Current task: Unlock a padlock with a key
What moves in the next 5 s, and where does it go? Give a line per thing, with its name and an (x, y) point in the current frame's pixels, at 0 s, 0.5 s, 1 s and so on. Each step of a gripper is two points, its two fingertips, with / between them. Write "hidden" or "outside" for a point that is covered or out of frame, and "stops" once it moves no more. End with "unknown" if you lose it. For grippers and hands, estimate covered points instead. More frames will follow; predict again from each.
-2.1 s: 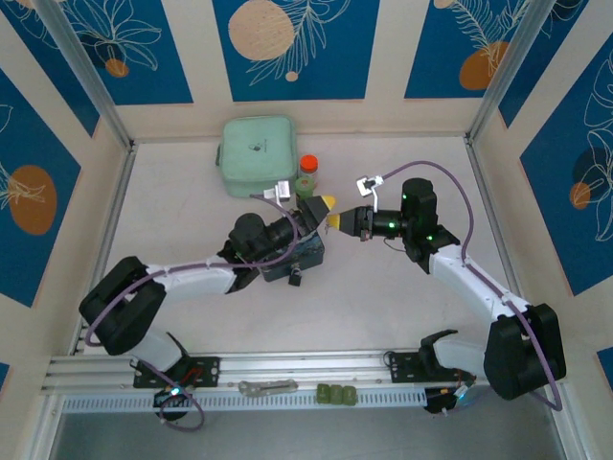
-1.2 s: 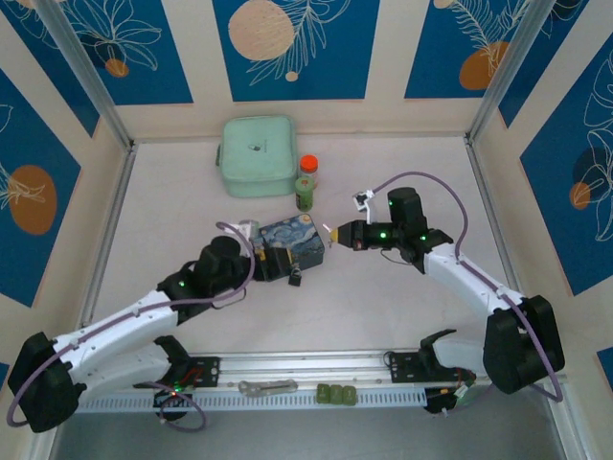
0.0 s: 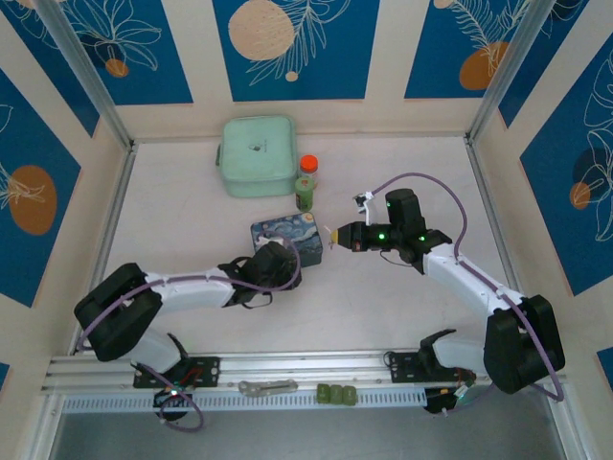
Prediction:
blue painted box: (286, 242) (286, 242) (284, 241) (292, 239) (310, 234) (324, 229) (330, 228) (336, 227) stops
silver keys on ring: (330, 237) (330, 236) (330, 236) (335, 249) (341, 256) (339, 265) (341, 261) stops
left gripper: (294, 264)/(299, 274) (295, 265)/(300, 273) (293, 264)/(298, 270) (301, 260)/(305, 267) (318, 249)/(320, 255) (328, 242)/(329, 247) (332, 241)/(332, 247) (336, 241)/(335, 247) stops
right gripper: (331, 235)/(331, 239) (331, 234)/(331, 238) (331, 234)/(331, 238) (335, 246)/(335, 250) (342, 255)/(342, 259) (340, 262)/(340, 266) (342, 258)/(342, 262) stops

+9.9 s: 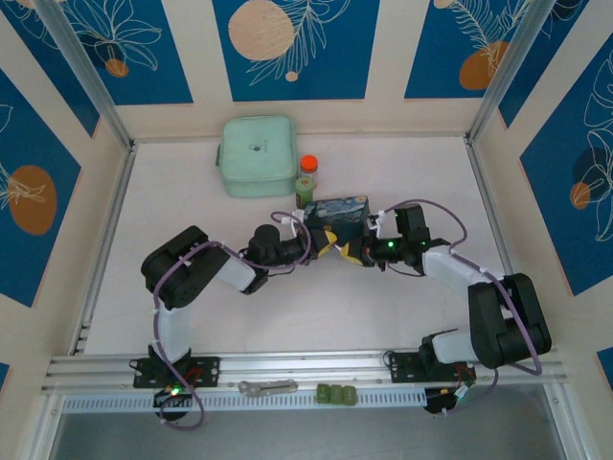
blue painted box: (337, 222) (332, 215) (334, 215) (337, 220) (338, 221) (338, 218) (339, 218) (339, 218) (333, 213) (333, 210) (331, 208)
black padlock: (331, 241) (329, 234) (330, 237) (334, 242) (335, 241) (337, 238) (338, 238) (339, 238) (335, 233) (335, 229) (333, 226)
silver keys on ring: (340, 250) (337, 243) (339, 241) (345, 246) (359, 248) (352, 245) (350, 241) (349, 241) (343, 241) (344, 236) (342, 231)
left gripper: (336, 237)/(334, 243) (333, 231)/(331, 237) (335, 234)/(333, 240) (339, 240)/(337, 246) (340, 237)/(339, 242) (343, 234)/(341, 240) (344, 234)/(342, 240) (344, 234)/(343, 240) (340, 229)/(338, 236) (340, 225)/(338, 232) (338, 222)/(336, 229)
right gripper: (341, 249)/(341, 254) (338, 241)/(338, 246) (341, 236)/(342, 240) (346, 242)/(347, 246) (362, 244)/(362, 248) (354, 242)/(354, 246) (351, 237)/(351, 241) (350, 238)/(351, 241) (345, 239)/(344, 242) (346, 233)/(345, 237) (345, 228)/(344, 232)

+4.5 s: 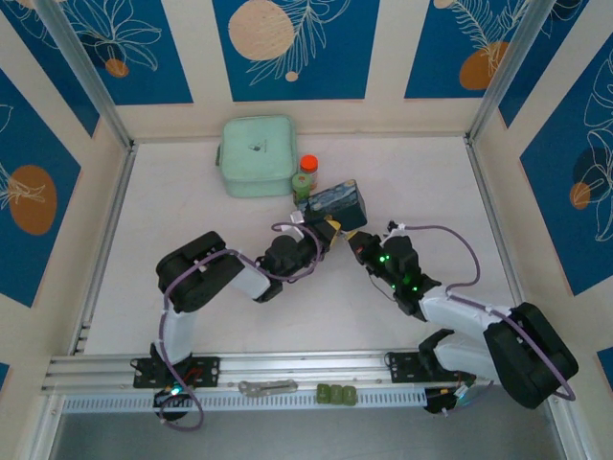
blue painted box: (333, 210) (331, 208) (329, 206) (329, 206) (329, 205) (324, 201) (328, 206) (338, 212) (342, 214) stops
black padlock: (335, 229) (333, 226) (331, 223) (330, 223) (329, 223) (326, 220) (328, 224) (335, 229) (339, 232) stops
silver keys on ring: (344, 236) (342, 231) (341, 227) (340, 226) (339, 226) (335, 224) (337, 228) (343, 234) (346, 238) stops
left gripper: (340, 225)/(338, 232) (338, 222)/(336, 229) (336, 220)/(334, 226) (335, 219)/(333, 226) (333, 219)/(332, 226) (330, 216)/(329, 223) (332, 220)/(331, 227) (339, 225)/(338, 232) (343, 229)/(342, 235) stops
right gripper: (346, 233)/(345, 237) (345, 228)/(344, 232) (343, 224)/(342, 228) (342, 223)/(342, 227) (340, 223)/(340, 226) (337, 221)/(337, 225) (338, 225)/(338, 229) (345, 231)/(346, 235) stops

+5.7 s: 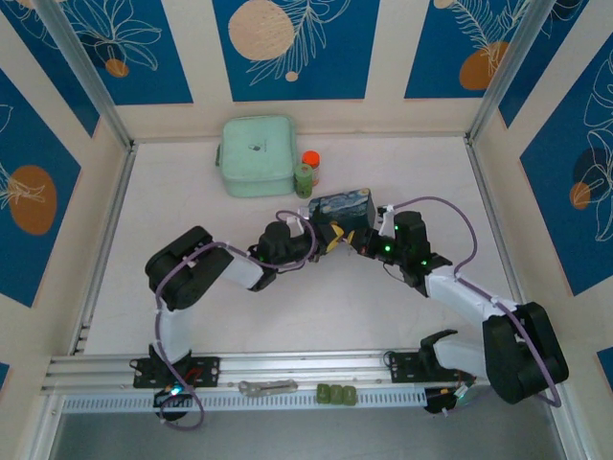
blue painted box: (342, 215) (336, 212) (343, 215) (346, 218) (344, 221) (344, 221) (342, 221) (340, 221) (337, 224) (335, 226) (332, 228)
black padlock: (338, 235) (336, 234) (340, 237) (340, 241) hidden hidden hidden hidden (326, 241) (326, 240) (324, 245)
silver keys on ring: (347, 241) (343, 240) (347, 241) (348, 246) hidden hidden hidden hidden hidden hidden (331, 255)
left gripper: (343, 232)/(341, 238) (340, 231)/(339, 237) (345, 234)/(343, 241) (346, 239)/(345, 244) (339, 241)/(337, 247) (336, 241)/(334, 248) (334, 240)/(332, 246) (332, 238)/(331, 245) (331, 238)/(330, 244) (331, 236)/(329, 243) (330, 241)/(329, 247)
right gripper: (347, 237)/(347, 241) (342, 234)/(342, 238) (346, 234)/(346, 238) (346, 239)/(346, 242) (338, 243)/(338, 247) (336, 245)/(337, 248) (334, 244)/(336, 248) (333, 243)/(334, 247) (332, 242)/(333, 247) (331, 236)/(332, 248) (339, 226)/(340, 239)

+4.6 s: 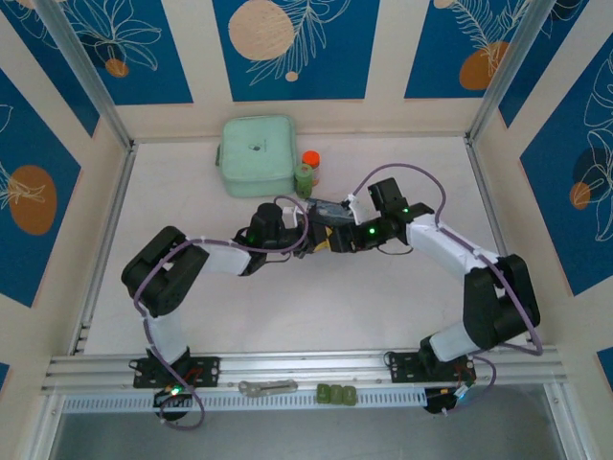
black padlock: (326, 240) (324, 246) (320, 251) (317, 255) (317, 256) hidden hidden hidden hidden hidden hidden
silver keys on ring: hidden (331, 255) (327, 262) (325, 269) (329, 271) hidden hidden hidden hidden hidden (328, 269)
left gripper: (331, 236)/(329, 242) (329, 242)/(329, 248) (326, 246)/(324, 252) (322, 248)/(319, 256) (312, 245)/(304, 259) (280, 232)/(272, 248) (271, 232)/(264, 249) (269, 235)/(262, 252) (275, 224)/(268, 241) (281, 214)/(274, 231) (286, 205)/(279, 222)
right gripper: (330, 235)/(332, 248) (341, 224)/(342, 237) (340, 225)/(341, 237) (339, 225)/(340, 238) (332, 232)/(334, 245) (307, 259)/(314, 271) (301, 264)/(311, 274) (301, 263)/(311, 272) (303, 260)/(314, 269) (306, 257)/(316, 266) (308, 255)/(318, 264)

